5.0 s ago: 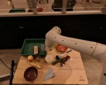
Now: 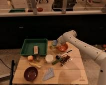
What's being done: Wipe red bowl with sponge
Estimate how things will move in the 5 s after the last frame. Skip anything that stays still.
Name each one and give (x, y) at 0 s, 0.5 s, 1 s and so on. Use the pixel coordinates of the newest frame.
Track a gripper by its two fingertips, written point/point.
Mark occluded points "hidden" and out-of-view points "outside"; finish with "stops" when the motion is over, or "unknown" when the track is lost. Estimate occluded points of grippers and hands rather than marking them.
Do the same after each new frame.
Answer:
blue sponge: (55, 43) (58, 43) (56, 43) (59, 42) (60, 42) (60, 43) (60, 44) (61, 45) (62, 43) (61, 42) (58, 44)
robot's right gripper: (57, 44)/(57, 43) (59, 44)/(59, 43) (57, 44)/(57, 43) (62, 43)/(62, 42) (63, 44)/(63, 43) (62, 44)/(62, 43) (62, 45)/(62, 44) (62, 47)/(62, 46) (64, 44)/(64, 43) (62, 43)/(63, 42) (59, 45)/(59, 44)

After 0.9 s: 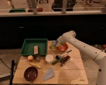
blue sponge: (55, 43) (59, 42) (60, 42) (60, 43) (60, 44) (60, 45) (62, 44) (61, 42) (58, 44) (60, 45) (61, 45)
robot's right gripper: (57, 44)/(57, 43) (61, 43)/(61, 42) (63, 44)/(63, 43) (62, 44)/(62, 43) (62, 44)/(62, 43) (62, 46)/(62, 46) (64, 45)/(64, 44) (63, 43)/(63, 42) (59, 45)/(59, 44) (61, 47)/(61, 46) (63, 46)/(63, 45)

